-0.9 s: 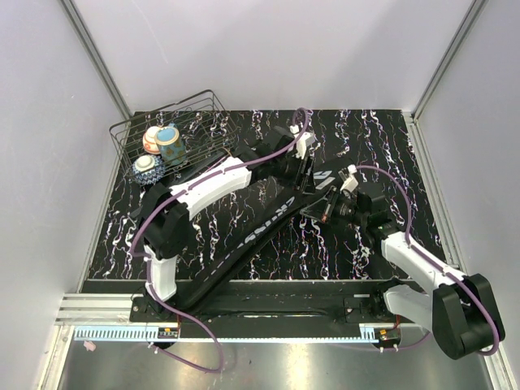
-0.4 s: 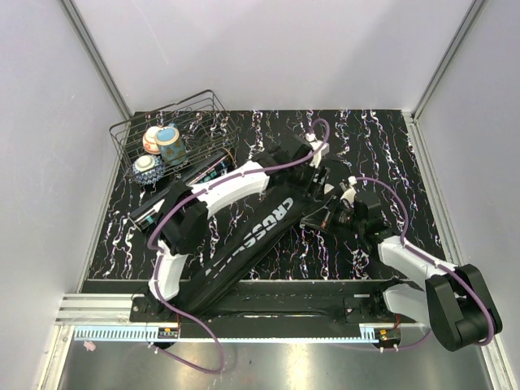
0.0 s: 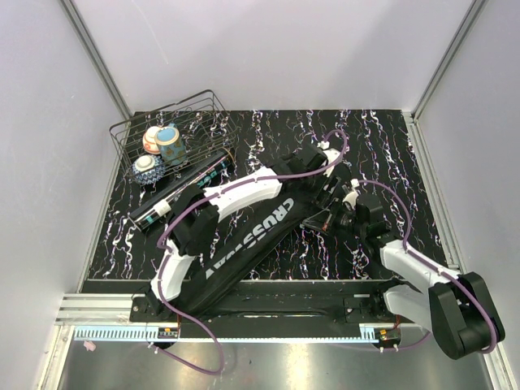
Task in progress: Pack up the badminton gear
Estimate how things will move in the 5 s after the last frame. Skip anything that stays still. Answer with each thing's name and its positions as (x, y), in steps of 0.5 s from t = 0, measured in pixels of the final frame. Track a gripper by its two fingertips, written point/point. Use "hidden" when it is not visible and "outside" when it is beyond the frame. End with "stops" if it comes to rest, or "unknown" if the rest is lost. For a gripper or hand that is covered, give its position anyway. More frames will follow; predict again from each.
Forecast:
black Crossway racket bag: (262, 227) (262, 227) (263, 223) (275, 207) (269, 183) (261, 154) (258, 148) (270, 166) (288, 185) (304, 188) (311, 184)
left gripper: (320, 203)/(327, 206) (325, 197)/(332, 199) (320, 179)/(327, 182) (312, 152)/(318, 153) (288, 126)/(295, 128) (268, 98)/(274, 100) (263, 93)/(270, 93) (278, 110)/(286, 108) (296, 141)/(305, 134) (258, 228)/(276, 220) (255, 261)/(271, 262)
right gripper: (303, 223)/(305, 220) (304, 222)/(307, 218) (298, 221)/(301, 217) (271, 245)/(273, 240) (244, 268)/(246, 264) (243, 291)/(245, 287) (251, 255)/(254, 250) (263, 214)/(266, 208) (281, 210)/(285, 202) (291, 209)/(296, 200) (298, 206)/(303, 197)

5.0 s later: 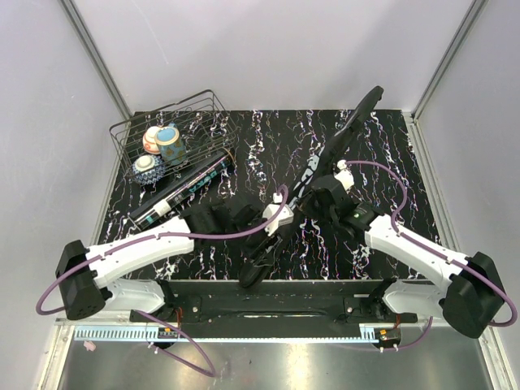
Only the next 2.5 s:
black Crossway racket bag: (311, 184) (311, 184) (311, 184) (317, 186) (332, 188) (334, 184)
left gripper: (254, 262)/(271, 262) (263, 256)/(277, 254) (272, 250)/(284, 245) (276, 247)/(287, 242) (257, 263)/(268, 258) (251, 271)/(261, 268)
right gripper: (297, 206)/(303, 197) (300, 206)/(305, 197) (302, 206)/(308, 197) (304, 206)/(309, 197) (326, 197)/(331, 188) (335, 188)/(340, 180)

